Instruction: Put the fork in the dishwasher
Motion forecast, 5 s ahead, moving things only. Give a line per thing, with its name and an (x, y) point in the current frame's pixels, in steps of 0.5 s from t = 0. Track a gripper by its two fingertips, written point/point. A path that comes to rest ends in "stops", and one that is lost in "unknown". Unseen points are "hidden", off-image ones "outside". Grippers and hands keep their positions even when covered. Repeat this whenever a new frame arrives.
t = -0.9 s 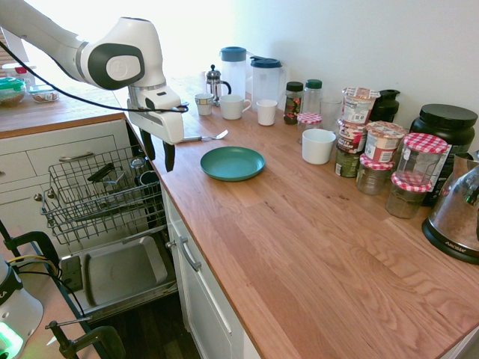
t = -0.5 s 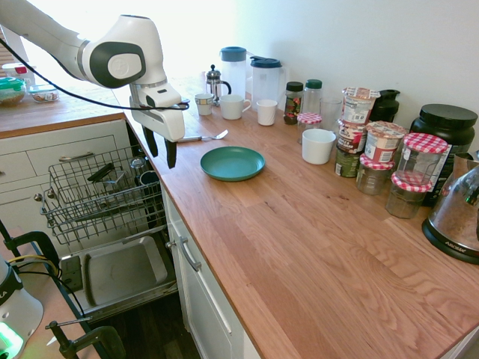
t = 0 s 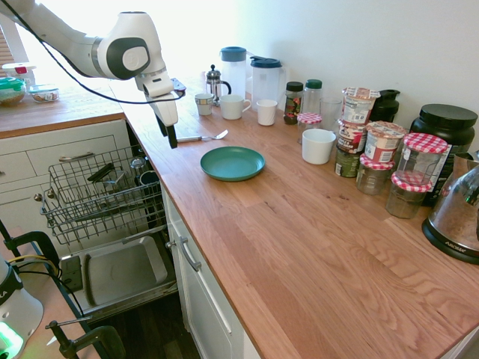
silver fork with white handle: (201, 138) (201, 138) (201, 138) (201, 138) (201, 138) (201, 138) (201, 138) (199, 135) (180, 131) (144, 130) (115, 139)
gripper: (175, 148)/(166, 137) (189, 134)/(185, 124) (204, 136)/(201, 128) (206, 141)/(204, 132) (205, 141)/(203, 133) (204, 141)/(202, 134) (205, 140)/(204, 137) (207, 138)/(207, 138) (179, 122)/(179, 122) (133, 127)/(133, 126) (122, 134)/(122, 134)

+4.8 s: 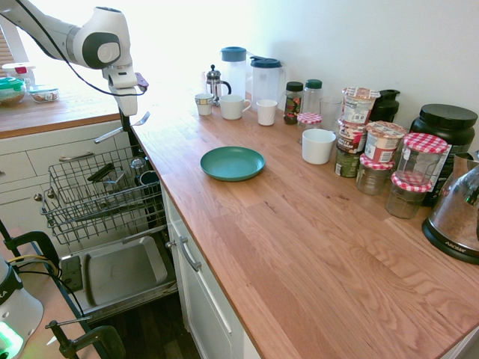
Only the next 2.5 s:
silver fork with white handle: (122, 129) (104, 153) (89, 179) (95, 197) (101, 205) (104, 209)
gripper: (128, 130)/(127, 129) (105, 150)/(105, 150) (95, 179)/(95, 179) (96, 196)/(95, 196) (104, 203)/(104, 202) (107, 204)/(106, 201)

